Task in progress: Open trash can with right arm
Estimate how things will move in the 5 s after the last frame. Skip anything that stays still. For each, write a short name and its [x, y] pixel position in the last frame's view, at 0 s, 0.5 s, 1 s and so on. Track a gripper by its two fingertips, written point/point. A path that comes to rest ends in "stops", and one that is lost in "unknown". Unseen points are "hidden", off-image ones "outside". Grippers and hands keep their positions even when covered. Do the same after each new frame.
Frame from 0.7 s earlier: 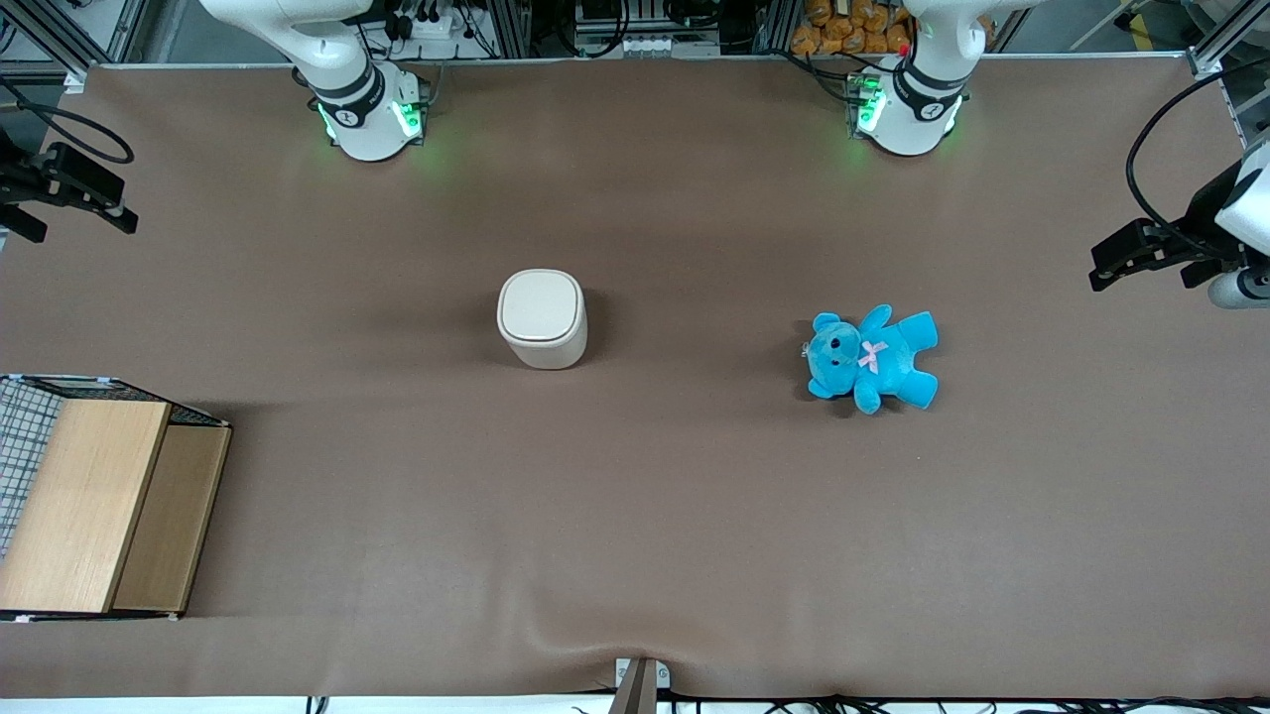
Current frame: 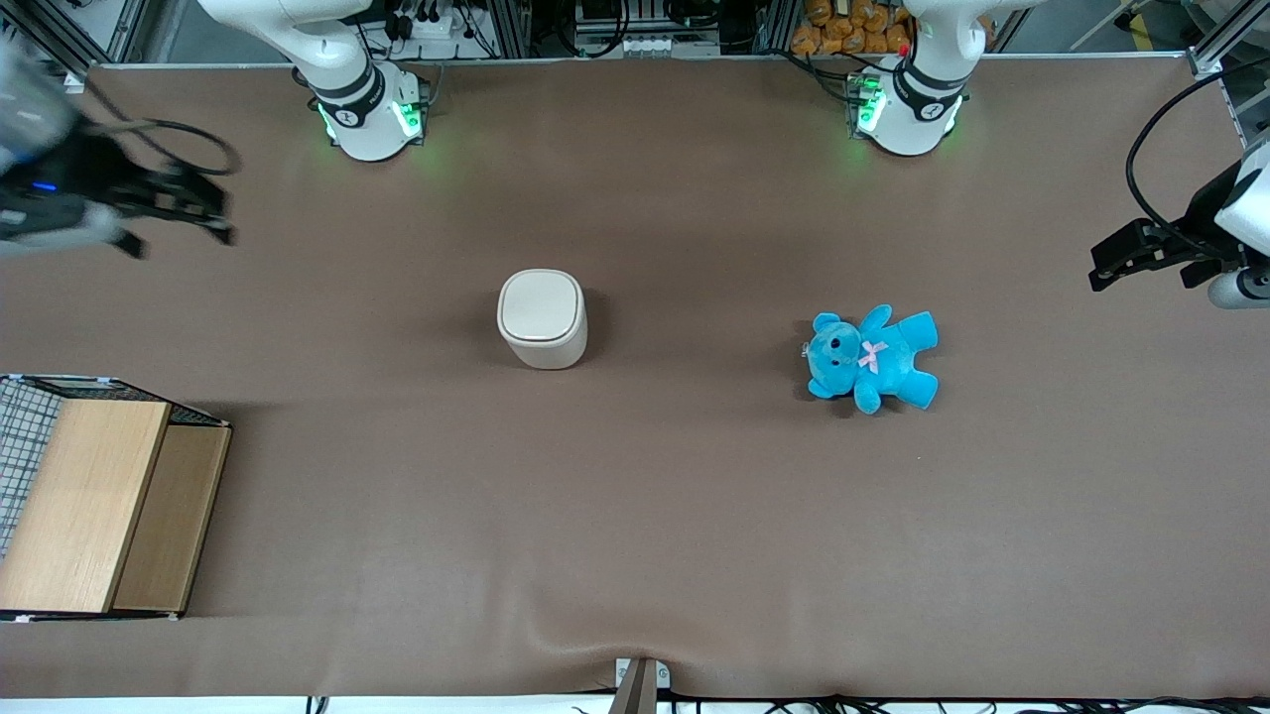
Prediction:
left gripper: [230, 240]/[141, 254] [397, 261]/[346, 269] [488, 281]/[459, 287] [520, 300]/[499, 308] [531, 310]/[513, 318] [530, 314]/[512, 322] [480, 304]/[445, 310] [410, 288]/[353, 293] [341, 272]/[261, 275] [274, 261]/[187, 264] [208, 251]/[117, 255]

